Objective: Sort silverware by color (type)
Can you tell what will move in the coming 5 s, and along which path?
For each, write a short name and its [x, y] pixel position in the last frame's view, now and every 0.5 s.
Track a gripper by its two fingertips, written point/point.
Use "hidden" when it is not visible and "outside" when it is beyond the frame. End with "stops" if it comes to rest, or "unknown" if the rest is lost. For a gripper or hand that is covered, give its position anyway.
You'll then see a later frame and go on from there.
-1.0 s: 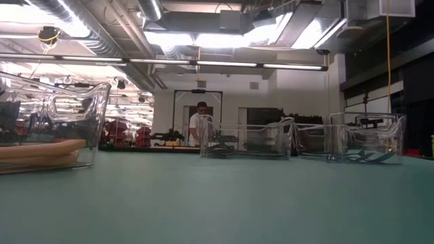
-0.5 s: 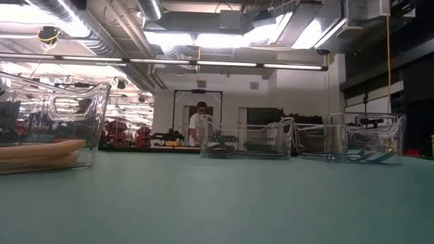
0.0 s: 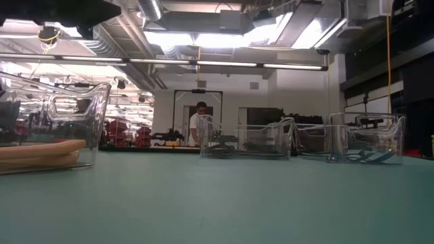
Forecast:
robot's left gripper: [121, 8]/[121, 8] [119, 32]/[119, 32] [119, 40]/[119, 40] [118, 39]/[118, 39] [118, 39]/[118, 39] [119, 41]/[119, 41] [119, 49]/[119, 49] [119, 53]/[119, 53] [119, 58]/[119, 58] [119, 58]/[119, 58] [118, 53]/[118, 53]
robot's right gripper: outside outside outside [413, 3]/[409, 5] [398, 20]/[396, 21] [371, 32]/[369, 33] [359, 44]/[357, 45] [353, 62]/[351, 62] [348, 65]/[347, 66] stops

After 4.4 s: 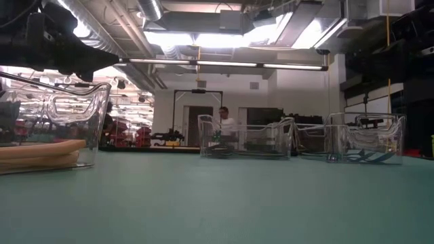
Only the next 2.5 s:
robot's left gripper: [119, 58]/[119, 58] [118, 57]/[118, 57] [114, 41]/[114, 40] stops

